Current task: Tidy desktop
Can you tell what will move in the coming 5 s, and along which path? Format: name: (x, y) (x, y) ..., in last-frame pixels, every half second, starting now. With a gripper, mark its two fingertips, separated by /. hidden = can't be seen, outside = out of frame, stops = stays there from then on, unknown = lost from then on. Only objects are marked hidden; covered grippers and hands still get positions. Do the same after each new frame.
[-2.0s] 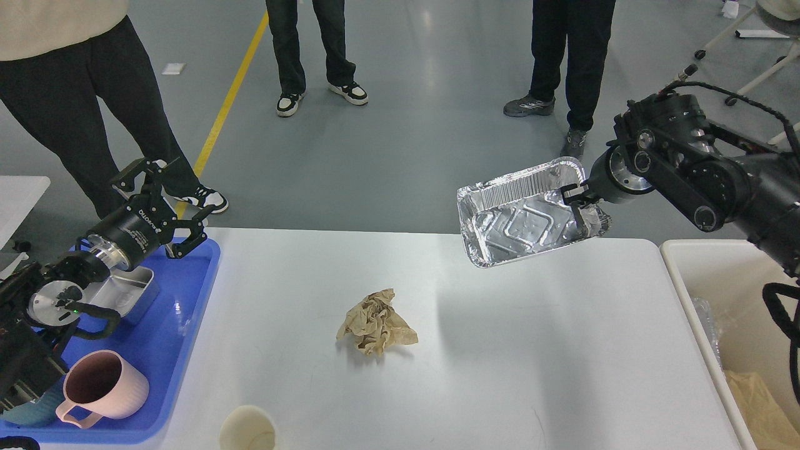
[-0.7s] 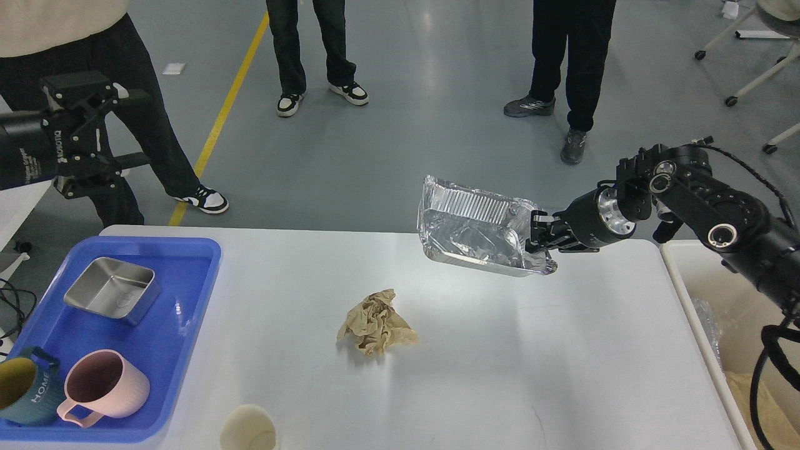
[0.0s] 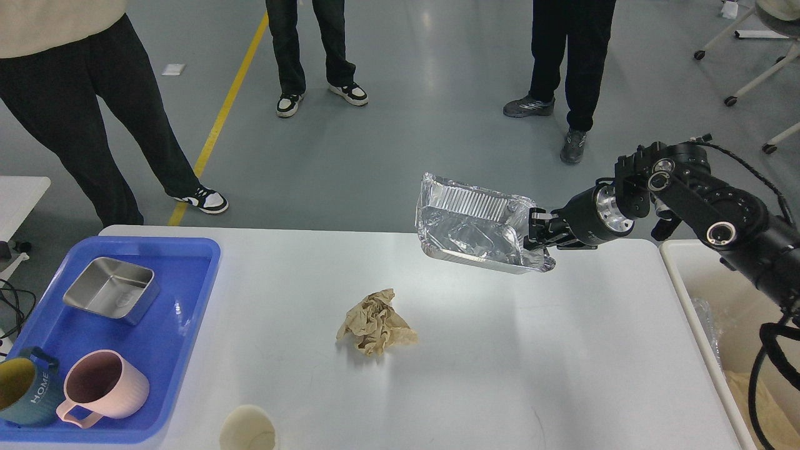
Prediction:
white paper cup: (249, 436) (249, 436) (249, 436) (250, 436) (249, 436) (239, 371) (241, 158) (346, 131) (490, 137) (491, 191) (498, 206)
robot's left gripper: (9, 243)/outside (123, 310)/(72, 337) (219, 391)/(170, 397) (245, 423)/(206, 420) (243, 434)/(230, 432) (233, 424)/(233, 424) (229, 170)/(229, 170) (329, 113)/(329, 113) (466, 136)/(466, 136) (471, 198)/(470, 198) (480, 196)/(457, 202)

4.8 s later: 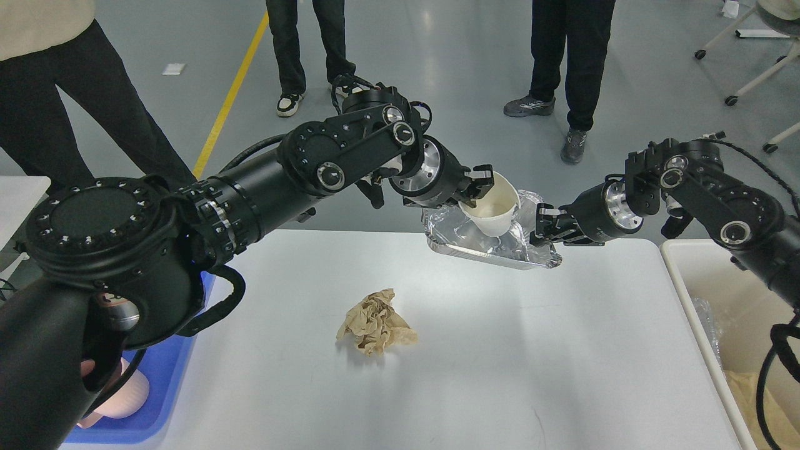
white paper cup: (491, 205) (515, 207) (527, 197) (531, 203) (529, 206) (528, 207) (525, 207) (524, 206) (531, 204) (532, 208) (534, 212)
crumpled brown paper: (376, 324) (376, 324) (376, 324) (376, 324) (376, 324) (376, 324) (376, 324) (376, 324) (376, 324) (378, 324) (400, 323)
robot's left gripper: (473, 200)/(462, 202) (503, 179)/(452, 195) (486, 73)/(430, 100) (241, 127)/(191, 147) (140, 188)/(99, 220) (157, 197)/(143, 239) (159, 192)/(145, 234) (291, 235)/(261, 262) (377, 287)/(338, 298) (385, 296)/(345, 304) (403, 316)/(364, 319)

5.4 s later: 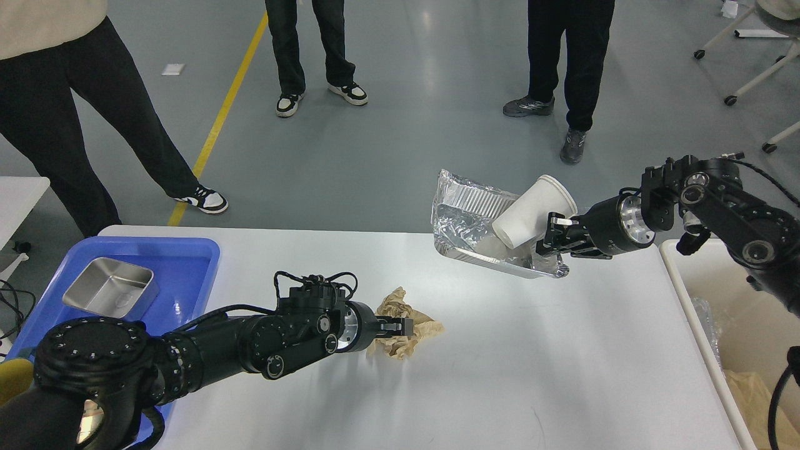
aluminium foil tray: (499, 226) (496, 226) (497, 228) (499, 230) (498, 228) (498, 227) (500, 226) (498, 227) (515, 222) (550, 210) hidden
white paper cup: (534, 212) (531, 212) (532, 214) (534, 215) (534, 213) (534, 210) (535, 210) (539, 211) (560, 208) (598, 200) hidden
crumpled brown paper: (402, 325) (407, 332) (288, 238) (168, 142) (324, 64) (473, 111) (512, 174) (490, 209) (503, 214) (541, 198) hidden
robot's left gripper: (403, 323)/(378, 323) (392, 333)/(392, 333) (344, 255)/(344, 255) (150, 144)/(150, 144) (317, 66)/(317, 66) (461, 93)/(461, 93) (501, 184)/(498, 184) (520, 182)/(468, 180) (522, 173)/(467, 174) (360, 50)/(335, 95) (176, 77)/(197, 130)
robot's right gripper: (534, 245)/(534, 245) (532, 246)/(532, 246) (537, 243)/(537, 243) (534, 248)/(534, 248) (533, 247)/(533, 247) (533, 245)/(533, 245) (535, 243)/(535, 243) (536, 244)/(536, 244) (540, 244)/(540, 244) (630, 220)/(630, 220) (791, 247)/(791, 247)

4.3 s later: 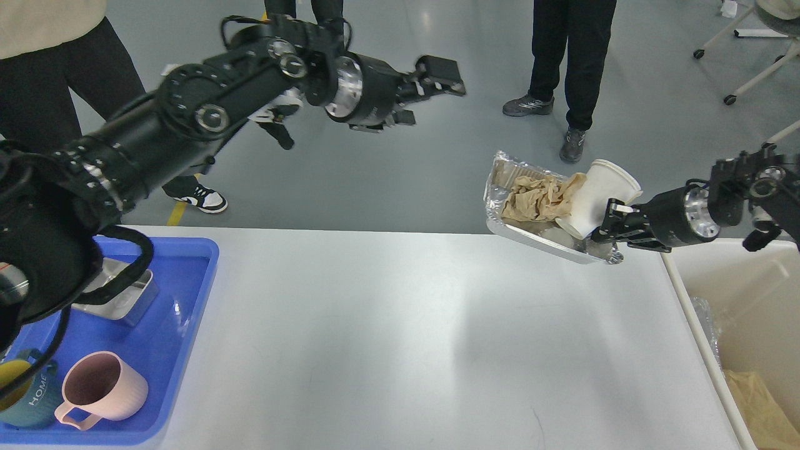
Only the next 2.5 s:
aluminium foil tray: (550, 210) hidden hidden hidden hidden (740, 386)
white paper cup: (598, 200) hidden hidden hidden hidden (754, 381)
crumpled brown paper: (541, 198) hidden hidden hidden hidden (725, 364)
robot's left gripper: (465, 91)/(419, 118) (208, 60)/(220, 115) (154, 107)/(187, 154) (189, 126)/(223, 170) (203, 128)/(236, 171) (217, 128)/(251, 170)
robot's right gripper: (585, 232)/(585, 232) (719, 221)/(719, 221) outside outside outside outside

